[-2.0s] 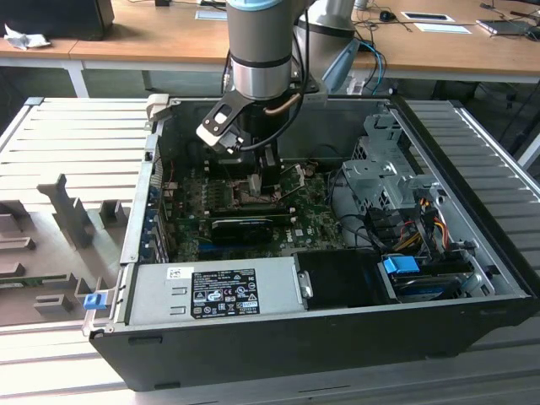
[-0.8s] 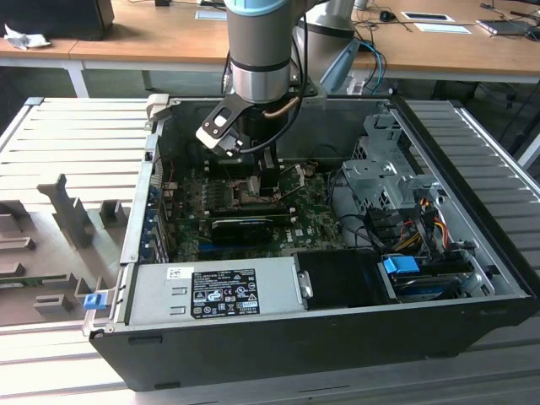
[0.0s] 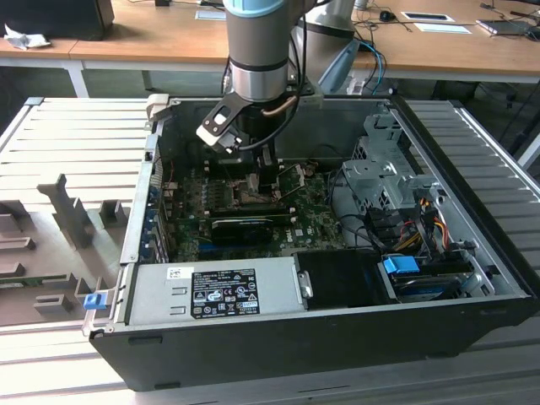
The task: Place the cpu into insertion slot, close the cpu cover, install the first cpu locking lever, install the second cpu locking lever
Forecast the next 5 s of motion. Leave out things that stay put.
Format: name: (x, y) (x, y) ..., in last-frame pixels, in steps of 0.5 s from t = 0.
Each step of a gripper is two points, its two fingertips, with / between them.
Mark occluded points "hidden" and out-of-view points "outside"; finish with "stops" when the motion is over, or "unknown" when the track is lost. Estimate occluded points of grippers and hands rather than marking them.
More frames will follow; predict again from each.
gripper: (269, 199)/(264, 182) (266, 201)/(262, 184) (260, 204)/(257, 186) (259, 205)/(256, 188) (259, 207)/(257, 190) (259, 208)/(257, 191) (260, 208)/(257, 191) (259, 209)/(257, 192) (260, 209)/(257, 192) stops

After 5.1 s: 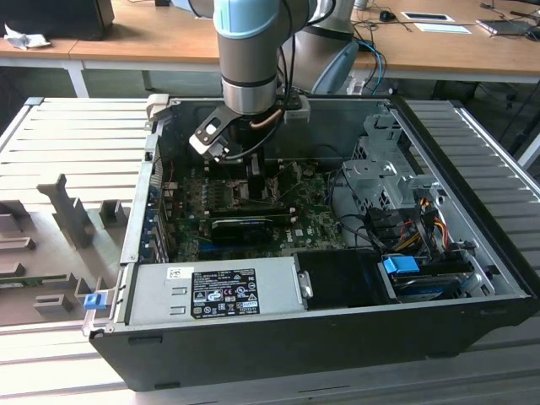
gripper: (260, 207)/(257, 188) (259, 200)/(258, 194) (258, 196)/(258, 196) (258, 195)/(258, 195) (258, 194)/(258, 194) (259, 193)/(259, 193) (262, 193)/(262, 193) (263, 189)/(263, 189) (263, 186)/(263, 186) (263, 183)/(263, 183) (263, 181)/(263, 181)

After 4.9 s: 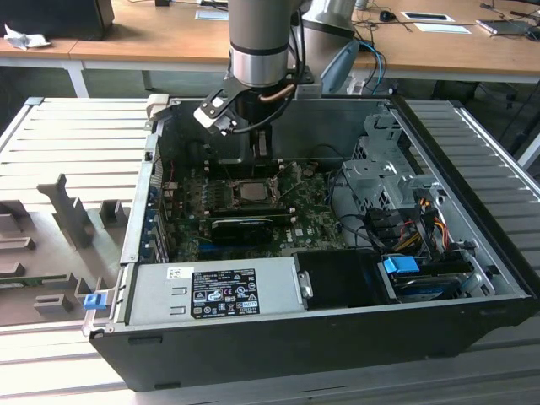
gripper: (263, 182)/(263, 181) (263, 180)/(263, 180) (263, 180)/(263, 180) (263, 180)/(263, 179) (263, 177)/(263, 177) (264, 175)/(264, 174) (266, 174)/(266, 174) (268, 174)/(268, 174) (270, 174)/(270, 174) (274, 173)/(273, 173) (274, 168)/(274, 168)

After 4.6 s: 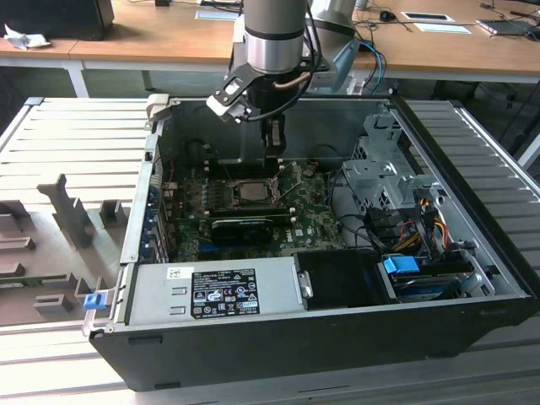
gripper: (274, 173)/(274, 172) (274, 167)/(274, 167) (276, 164)/(276, 164) (280, 162)/(280, 162) (284, 161)/(284, 160) (287, 159)/(287, 159) (290, 158)/(290, 158) (294, 157)/(294, 156) (300, 155)/(300, 155) (304, 155)/(303, 154) (305, 155)/(304, 155)

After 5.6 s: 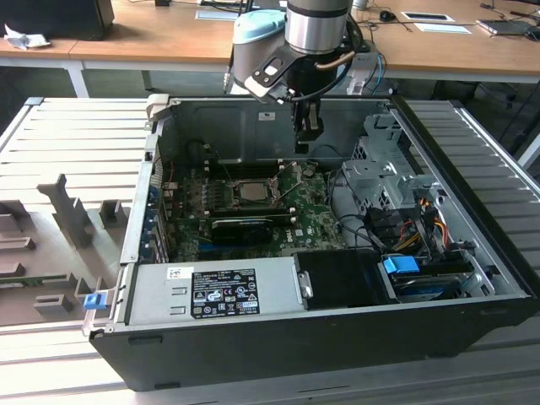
gripper: (304, 158)/(304, 158) (304, 161)/(304, 160) (305, 162)/(305, 161) (310, 165)/(310, 165) (310, 170)/(310, 170) (311, 173)/(311, 173) (317, 174)/(317, 174) (316, 178)/(316, 178) (311, 179)/(311, 179) (307, 180)/(307, 179) (301, 180)/(301, 180)

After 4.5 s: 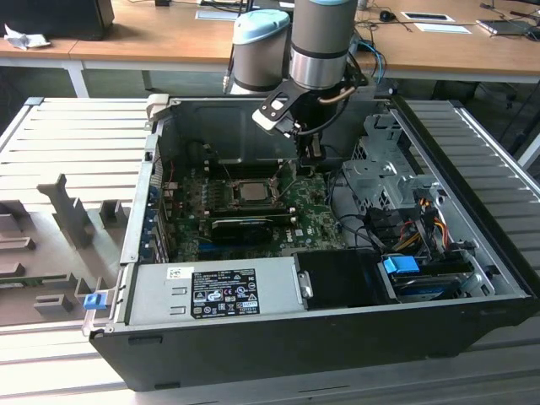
metal CPU socket cover: (284, 179) (281, 179) (278, 178) (275, 178) (271, 180) (264, 185) (257, 190) stops
gripper: (307, 180)/(307, 179) (301, 180)/(301, 180) (297, 180)/(297, 180) (291, 181)/(291, 180) (282, 181)/(282, 181) (273, 182)/(273, 182) (269, 184)/(268, 184) (263, 186)/(263, 186) (256, 189)/(256, 189) (252, 190)/(252, 190) (250, 190)/(250, 190)

